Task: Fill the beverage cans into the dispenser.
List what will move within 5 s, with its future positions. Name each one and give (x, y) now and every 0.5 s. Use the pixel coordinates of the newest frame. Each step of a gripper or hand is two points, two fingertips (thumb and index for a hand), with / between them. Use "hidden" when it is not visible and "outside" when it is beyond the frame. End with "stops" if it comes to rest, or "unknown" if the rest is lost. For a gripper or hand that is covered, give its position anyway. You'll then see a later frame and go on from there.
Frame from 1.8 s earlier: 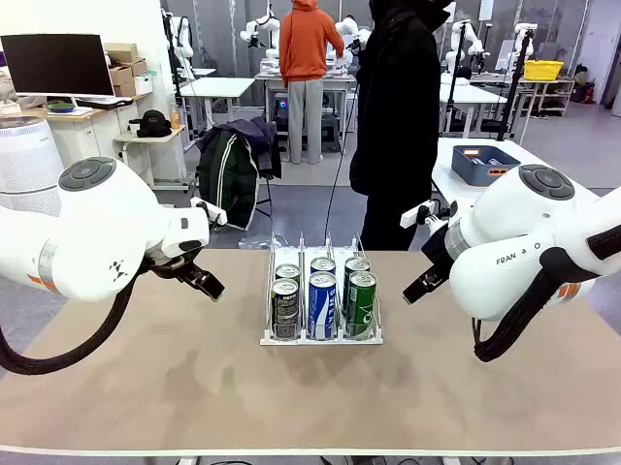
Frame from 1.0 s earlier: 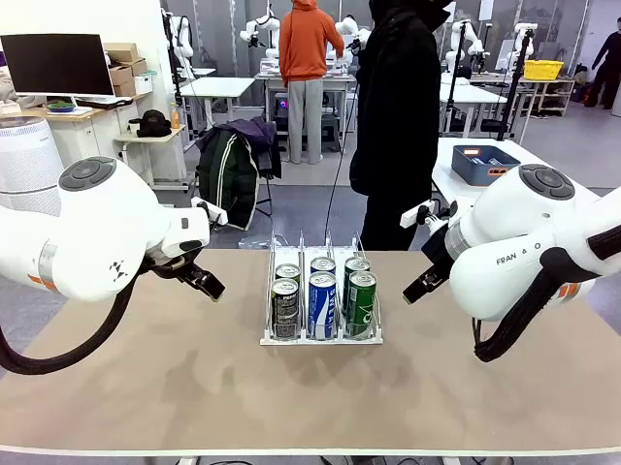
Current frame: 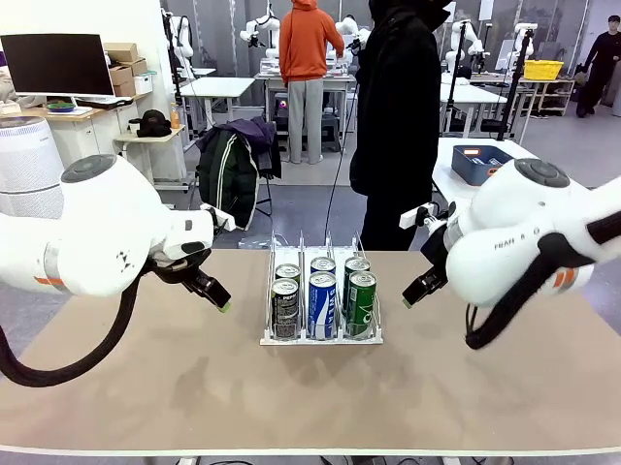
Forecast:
robot's left gripper: (223, 307)/(194, 287) (195, 274)/(181, 254) (165, 220)/(155, 201) (141, 195)/(128, 176) (143, 196)/(130, 177) (132, 129)/(118, 118) (111, 81)/(93, 64) (113, 81)/(93, 61) (111, 71)/(95, 55) (103, 60)/(97, 49) (101, 60)/(95, 48)
robot's right gripper: (438, 283)/(408, 301) (441, 251)/(414, 266) (471, 200)/(449, 209) (479, 176)/(457, 178) (477, 180)/(455, 183) (477, 124)/(456, 122) (482, 83)/(460, 80) (482, 84)/(461, 82) (499, 67)/(476, 72) (533, 43)/(511, 46) (543, 37)/(521, 37)

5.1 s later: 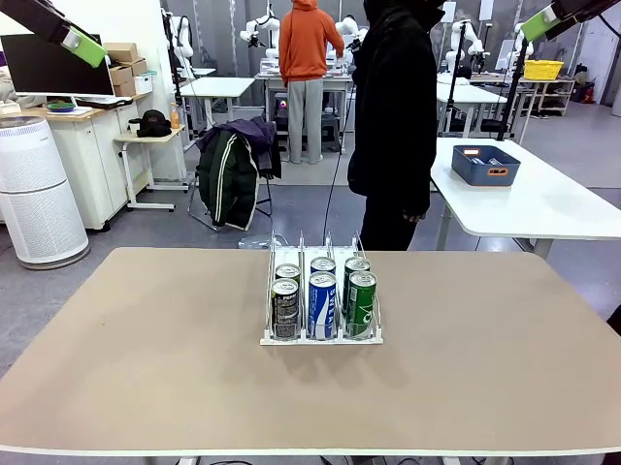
hand on the left: (423, 216)/(414, 221) (423, 216)/(414, 221) (423, 216)/(414, 221) (423, 216)/(414, 221) (423, 216)/(414, 221) (423, 216)/(414, 221) (424, 216)/(415, 221) (424, 216)/(415, 221) (446, 197)/(440, 204) (473, 174)/(470, 183) (491, 153)/(491, 164)
robot's left gripper: (101, 60)/(95, 48) (101, 60)/(95, 47) (108, 47)/(101, 35) (109, 44)/(102, 30) (109, 48)/(103, 34) (117, 40)/(104, 27) (123, 36)/(109, 23) stops
robot's right gripper: (543, 37)/(521, 37) (545, 35)/(524, 35) (552, 32)/(531, 32) (558, 34)/(536, 33) (557, 36)/(535, 35) (560, 35)/(538, 33) stops

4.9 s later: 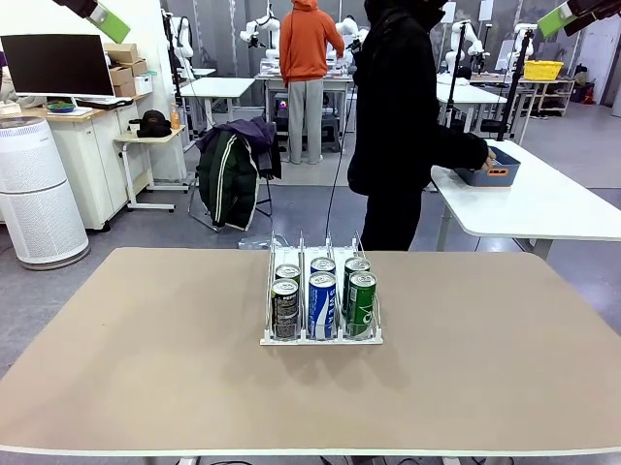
green soda can: hidden hidden hidden hidden hidden hidden (287, 163) (294, 164) (310, 166) (313, 167) (317, 129)
blue plastic basket: (485, 166) (475, 154) (465, 141) (443, 134) (374, 146) (309, 158) (293, 169) (299, 169) (317, 172) (320, 174) (322, 170)
hand on the left: (495, 155)/(495, 166) (476, 147)/(475, 158) (457, 140)/(455, 150) (424, 134)/(421, 145) (338, 135)/(334, 146) (262, 139)/(254, 149) (245, 154)/(236, 161) (252, 154)/(241, 162) (267, 155)/(260, 166) (274, 153)/(265, 163) (277, 149)/(268, 160)
hand on the right: outside outside outside (442, 117)/(454, 114) (398, 129)/(409, 131) (355, 141)/(366, 148) (341, 151)/(351, 158) (348, 152)/(359, 158) (330, 140)/(339, 146) (318, 158)/(328, 164) (322, 129)/(327, 138)

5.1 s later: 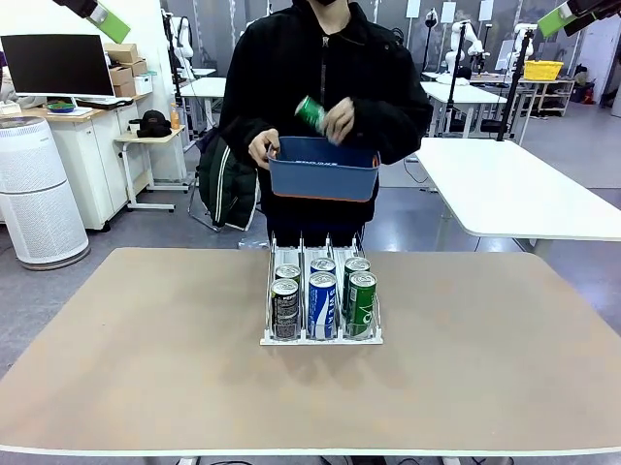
green soda can: (318, 119) (386, 43) (431, 109) (433, 123) (433, 125) (440, 128) (441, 128) (443, 129) (444, 131) stops
blue plastic basket: (323, 169) (320, 159) (310, 159) (302, 157) (299, 158) (305, 160) (309, 161) (310, 160) (313, 160) stops
hand on the left: (278, 148)/(269, 160) (275, 145)/(266, 156) (264, 144)/(254, 155) (255, 144)/(246, 154) (252, 146)/(242, 156) (256, 146)/(247, 158) (259, 146)/(251, 158) (261, 146)/(252, 158) (263, 146)/(254, 157) stops
hand on the right: (323, 120)/(327, 131) (383, 51)/(385, 48) (413, 108)/(430, 125) (414, 117)/(430, 141) (415, 118)/(432, 143) (420, 121)/(438, 147) (423, 122)/(440, 147) (423, 123)/(441, 149) (424, 124)/(442, 150) stops
robot's right gripper: (563, 32)/(539, 31) (563, 32)/(539, 31) (563, 32)/(539, 31) (563, 32)/(539, 31) (563, 32)/(539, 31) (563, 32)/(539, 31) (555, 49)/(535, 53) (527, 71)/(507, 78) (495, 89)/(474, 99) (480, 101)/(459, 112) (473, 111)/(453, 120)

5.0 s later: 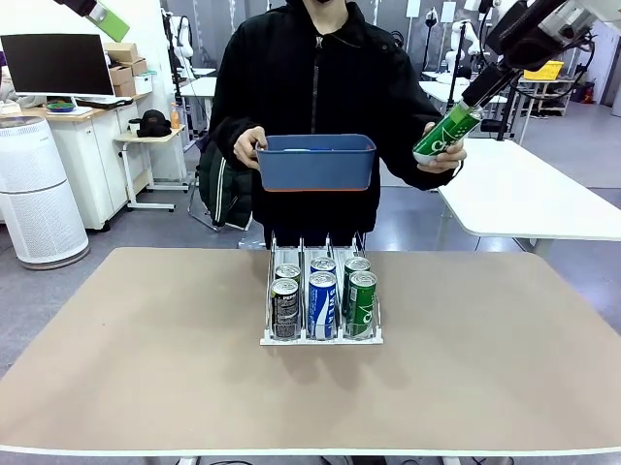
robot's right gripper: (473, 111)/(453, 120) (468, 113)/(449, 120) (469, 117)/(450, 123) (458, 122)/(452, 124) (458, 121)/(454, 123) (464, 119)/(452, 123) stops

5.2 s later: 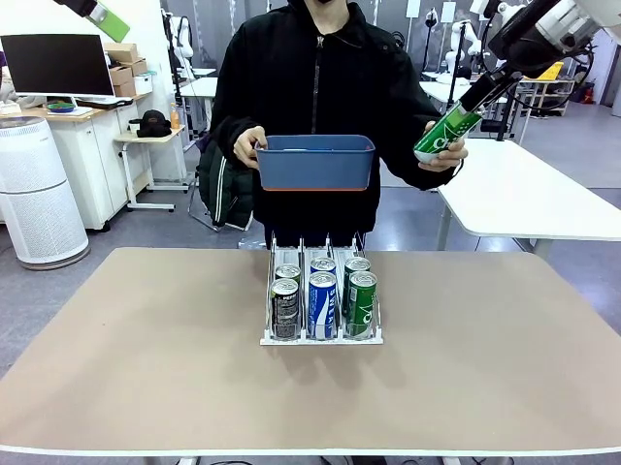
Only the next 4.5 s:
green soda can: (447, 132) (447, 133) (447, 134) (447, 134) (447, 134) (464, 153) (461, 190) (454, 231) (452, 241) (444, 257)
blue plastic basket: (314, 163) (308, 163) (302, 163) (307, 161) (316, 158) (320, 157) (321, 158) stops
hand on the left: (265, 146)/(256, 157) (258, 147)/(249, 158) (251, 148)/(243, 159) (257, 145)/(248, 157) (268, 143)/(259, 154) (272, 142)/(262, 152) (273, 143)/(264, 153) stops
hand on the right: (429, 123)/(448, 147) (438, 112)/(469, 149) (446, 101)/(490, 151) (426, 108)/(458, 154) (374, 133)/(376, 166) (375, 129)/(379, 161) stops
robot's right gripper: (463, 119)/(451, 123) (463, 120)/(451, 124) (463, 121)/(451, 124) (463, 121)/(451, 124) (463, 121)/(451, 125) (477, 134)/(465, 139) (485, 189)/(474, 199) (464, 222)/(452, 234) (466, 223)/(455, 234) (457, 239)/(442, 250)

